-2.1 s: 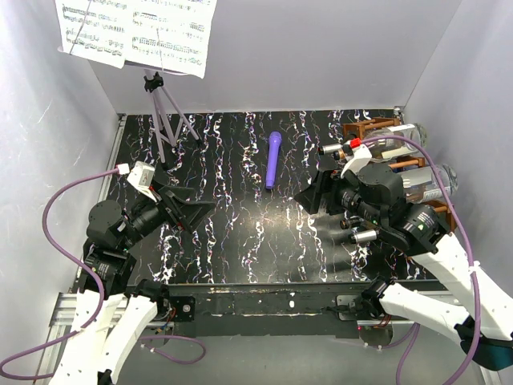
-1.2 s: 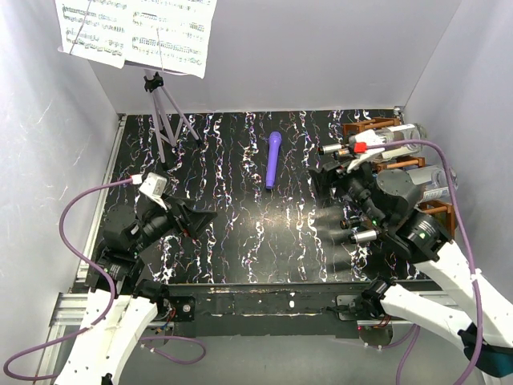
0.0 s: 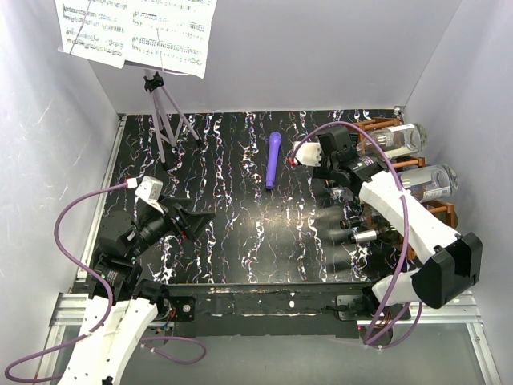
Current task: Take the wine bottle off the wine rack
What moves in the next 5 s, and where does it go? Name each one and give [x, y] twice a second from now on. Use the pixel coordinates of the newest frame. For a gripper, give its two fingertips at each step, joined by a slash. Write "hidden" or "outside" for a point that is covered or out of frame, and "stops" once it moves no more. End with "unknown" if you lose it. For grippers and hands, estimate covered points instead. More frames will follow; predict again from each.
clear labeled bottle with cork stopper: [390, 143] [390, 143] [390, 143] [390, 143] [391, 143] [391, 143] [390, 143] [383, 143] [382, 143] [378, 138] [347, 136]
robot's left gripper: [194, 200]/[214, 213] [193, 200]/[214, 213] [193, 200]/[213, 213] [192, 200]/[213, 214] [192, 200]/[213, 214] [192, 200]/[213, 214] [192, 200]/[213, 214] [192, 200]/[213, 214] [192, 200]/[213, 214] [192, 200]/[213, 214] [176, 200]/[201, 208]
robot's right gripper: [346, 164]/[350, 138] [354, 162]/[358, 141] [353, 160]/[358, 140] [353, 154]/[355, 139] [353, 150]/[354, 138] [354, 149]/[356, 136] [356, 144]/[360, 131] [351, 141]/[356, 129] [353, 140]/[360, 127] [352, 132]/[359, 119] [321, 131]/[325, 117]

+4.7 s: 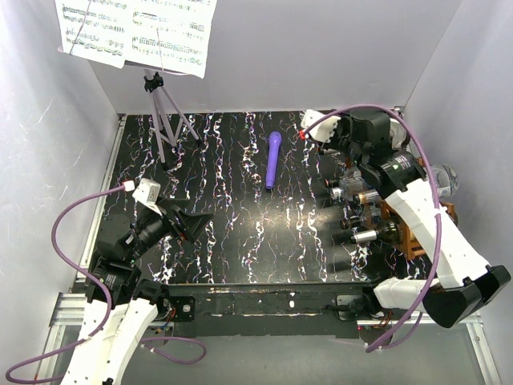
clear labeled bottle with cork stopper: [374, 136] [325, 136] [283, 170] [251, 203] [243, 212] [239, 217] [238, 217] [238, 217] [235, 217] [202, 204] [159, 184]
robot's left gripper: [190, 200]/[212, 213] [161, 200]/[188, 201] [149, 203]/[177, 199] [149, 203]/[177, 199] [151, 203]/[179, 200] [153, 203]/[181, 201] [172, 196]/[198, 200] [219, 190]/[241, 200] [232, 186]/[236, 187] [178, 171]/[186, 171] [142, 157]/[149, 155]
robot's right gripper: [342, 129]/[349, 115] [300, 137]/[304, 123] [263, 152]/[272, 140] [237, 175]/[248, 168] [228, 185]/[238, 178] [223, 195]/[233, 187] [234, 177]/[259, 160] [275, 188]/[299, 175] [278, 194]/[302, 179] [282, 197]/[304, 183] [290, 199]/[313, 186]

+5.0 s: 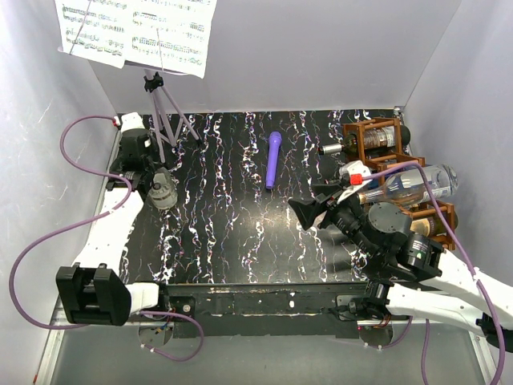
robot's left gripper: [143, 157]/[150, 155] [132, 153]/[155, 145] [132, 137]/[163, 130] [180, 180]/[202, 186] [188, 196]/[209, 202] stops
robot's right gripper: [289, 199]/[312, 186] [298, 198]/[322, 187] [299, 195]/[325, 175] [338, 205]/[345, 177] [364, 212]/[370, 186] [370, 204]/[376, 183] [371, 199]/[373, 180] [370, 188]/[371, 176] [374, 186]/[376, 174] [375, 182]/[378, 169] [374, 178]/[377, 165]

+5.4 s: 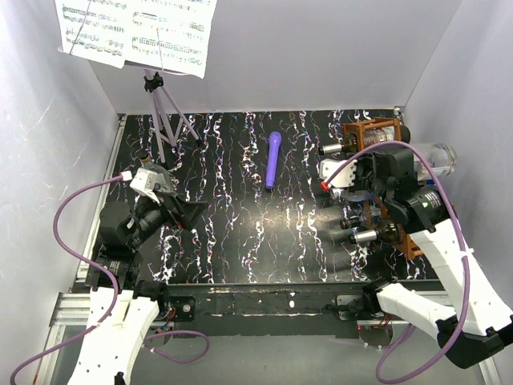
large clear glass bottle: [413, 165] [373, 146] [315, 169] [273, 218] [256, 239] [257, 243] [257, 243] [257, 243] [257, 243] [245, 231] [219, 198]
robot's left gripper: [186, 195]/[208, 203] [184, 195]/[206, 203] [173, 196]/[198, 201] [169, 197]/[195, 200] [170, 197]/[195, 200] [171, 197]/[196, 200] [178, 198]/[202, 203] [203, 202]/[223, 216] [246, 211]/[266, 228] [250, 207]/[256, 211] [202, 155]/[209, 157]
robot's right gripper: [368, 164]/[370, 150] [330, 149]/[331, 135] [268, 174]/[269, 160] [236, 209]/[241, 196] [232, 219]/[238, 208] [235, 223]/[242, 211] [235, 208]/[252, 188] [266, 198]/[286, 184] [284, 198]/[305, 185] [290, 199]/[313, 185] [289, 207]/[311, 191]

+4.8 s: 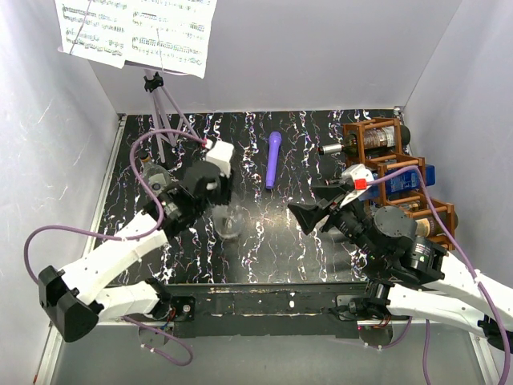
large clear glass bottle: [227, 215] [208, 175] [208, 170] stops
robot's left gripper: [224, 181]/[232, 184] [202, 146]/[209, 147] [202, 141]/[209, 142] [191, 124]/[219, 129] [194, 146]/[219, 164] [201, 202]/[221, 219] [198, 202]/[218, 220] stops
robot's right gripper: [288, 203]/[311, 188] [293, 209]/[315, 193] [295, 210]/[318, 194] [294, 209]/[317, 193] [303, 202]/[327, 181] [349, 242]/[349, 216] [364, 255]/[362, 229] [362, 250]/[361, 229] [361, 249]/[361, 230] [363, 246]/[363, 228] [364, 241]/[364, 226]

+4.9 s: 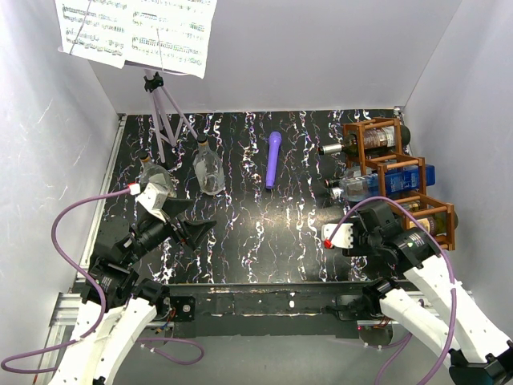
green wine bottle with cream label: [410, 229] [410, 229] [409, 229] [405, 230] [399, 230] [393, 231] [387, 231] [380, 231] [371, 232] [361, 233] [354, 236]
robot's left gripper: [195, 201]/[216, 220] [195, 201]/[215, 220] [194, 200]/[215, 219] [194, 200]/[215, 219] [194, 200]/[215, 219] [194, 200]/[215, 219] [193, 200]/[214, 219] [192, 199]/[213, 219] [190, 199]/[212, 219] [190, 199]/[212, 219] [177, 197]/[202, 212]
robot's right gripper: [364, 242]/[364, 225] [364, 238]/[364, 226] [365, 239]/[364, 227] [364, 241]/[362, 230] [359, 242]/[357, 232] [352, 242]/[349, 231] [347, 242]/[345, 232] [343, 241]/[341, 231] [335, 239]/[334, 229] [329, 245]/[327, 235] [320, 246]/[318, 236]

